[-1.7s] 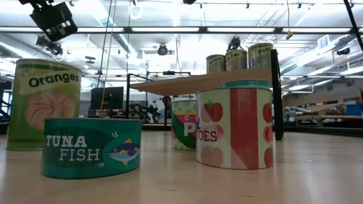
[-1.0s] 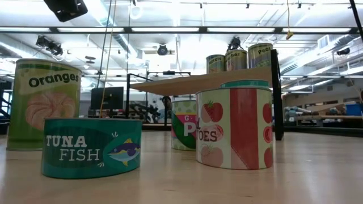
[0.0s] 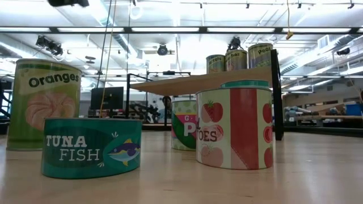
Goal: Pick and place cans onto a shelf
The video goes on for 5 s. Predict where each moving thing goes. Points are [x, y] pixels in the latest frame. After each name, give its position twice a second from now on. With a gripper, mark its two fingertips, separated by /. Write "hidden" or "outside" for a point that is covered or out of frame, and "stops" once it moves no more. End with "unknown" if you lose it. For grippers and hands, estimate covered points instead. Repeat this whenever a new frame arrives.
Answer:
green oranges can: [45, 105] [45, 105] [45, 105] [45, 105] [45, 105] [45, 105] [45, 105] [45, 104] [43, 104] [68, 105] [83, 106]
robot's left gripper: [87, 9]/outside [78, 60]/[80, 36] [67, 54]/[68, 38] [68, 62]/[77, 54] [57, 68]/[58, 58] [52, 76]/[54, 71] [50, 81]/[51, 76] [50, 83]/[50, 78] [51, 82]/[51, 81] [78, 71]/[78, 71] [92, 76]/[92, 76]

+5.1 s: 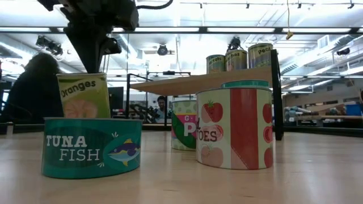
green oranges can: [86, 107] [95, 108] [95, 108] [94, 109] [94, 110] [94, 110] [94, 110] [94, 110] [94, 110] stops
robot's left gripper: [93, 76]/[93, 76] [103, 79]/[103, 79] [106, 89]/[106, 89] [114, 91]/[106, 89] [113, 85]/[100, 80] [108, 70]/[98, 60] [97, 68]/[72, 49] [96, 84]/[70, 74] [101, 86]/[81, 76] [107, 89]/[88, 82] [106, 85]/[78, 78]

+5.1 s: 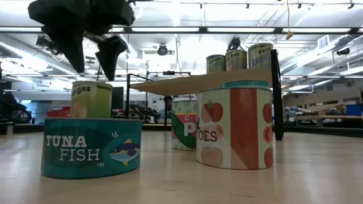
green oranges can: [91, 110] [91, 110] [90, 110] [89, 110] [88, 109] [93, 99] [114, 66] [140, 39] [165, 45] [172, 67] [177, 68]
robot's left gripper: [111, 81]/[82, 73] [108, 88]/[77, 81] [106, 97]/[74, 91] [106, 106]/[78, 102] [105, 107]/[81, 103] [110, 99]/[91, 93] [123, 66]/[110, 53] [151, 41]/[143, 29] [174, 42]/[171, 38] [178, 63]/[174, 62] [184, 63]/[181, 64]

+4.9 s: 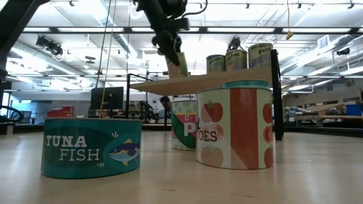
robot's left gripper: [182, 63]/[179, 65] [184, 64]/[181, 66] [183, 64]/[180, 66] [183, 64]/[181, 67] [185, 63]/[181, 67] [188, 59]/[184, 62] [188, 58]/[184, 60] [188, 54]/[185, 56] [185, 44]/[182, 46] [166, 49]/[167, 44] [156, 54]/[159, 46]

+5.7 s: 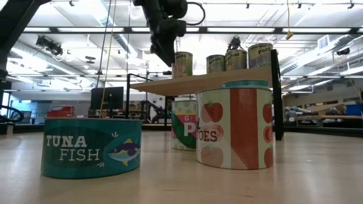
green oranges can: [182, 67] [190, 68] [191, 68] [192, 68] [193, 69] [193, 70] [193, 71] stops
robot's left gripper: [170, 66]/[173, 63] [178, 65]/[182, 61] [175, 65]/[179, 60] [198, 52]/[198, 49] [196, 60]/[196, 58] [197, 65]/[198, 64] [199, 63]/[199, 64] [186, 68]/[185, 68] [174, 71]/[174, 71] [182, 65]/[184, 66] [184, 64]/[187, 64]

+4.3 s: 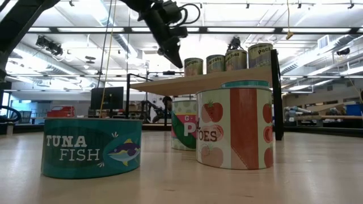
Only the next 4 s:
robot's left gripper: [180, 67]/[182, 67] [183, 65]/[185, 65] [184, 63]/[187, 64] [174, 43]/[174, 41] [154, 8]/outside outside outside outside [127, 4]/outside

